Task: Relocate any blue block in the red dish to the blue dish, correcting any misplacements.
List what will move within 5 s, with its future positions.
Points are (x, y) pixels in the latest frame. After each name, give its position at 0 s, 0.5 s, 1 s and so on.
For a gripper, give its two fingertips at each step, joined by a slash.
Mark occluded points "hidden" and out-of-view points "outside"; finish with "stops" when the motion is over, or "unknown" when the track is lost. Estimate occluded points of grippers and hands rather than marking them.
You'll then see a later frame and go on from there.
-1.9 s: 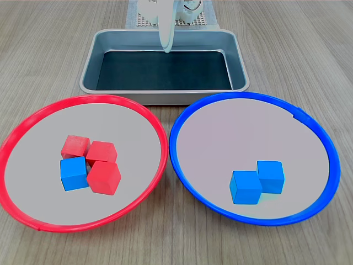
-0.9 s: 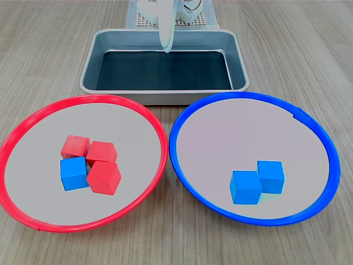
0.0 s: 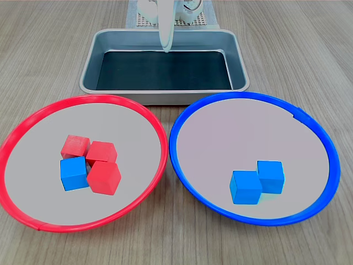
blue cube: (74, 173) (74, 173) (74, 173) (74, 173) (74, 173) (74, 174) (74, 174) (75, 175) (68, 161) (58, 144) (148, 107)
red cube: (76, 149) (76, 149) (76, 149) (76, 149) (77, 149) (79, 150) (88, 151) (98, 152) (101, 151) stops
red cube: (101, 155) (101, 155) (101, 155) (101, 155) (101, 155) (103, 155) (111, 156) (119, 158) (121, 158) stops
white robot gripper: (165, 46)/(167, 51) (126, 13)/(129, 20) (34, 109)/(42, 108) (38, 135)/(47, 125) (41, 161)/(52, 141) (46, 183)/(58, 155) (57, 188)/(68, 159) (71, 191)/(77, 162) (66, 177)/(72, 153) (56, 158)/(63, 140) (154, 122)/(149, 104)

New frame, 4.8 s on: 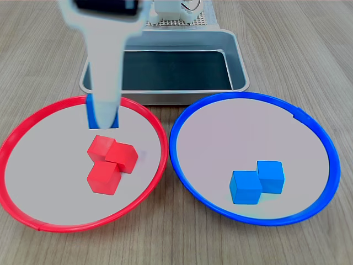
blue cube: (103, 111) (217, 102) (232, 129) (233, 142) (247, 150) (252, 155) stops
white robot gripper: (105, 126)/(105, 109) (227, 114)/(215, 97) (243, 141)/(228, 123) (242, 154)/(225, 131) (240, 146)/(220, 128) (194, 88)/(184, 85) (157, 23)/(158, 29) (166, 37)/(167, 42) (168, 44)/(169, 48) stops

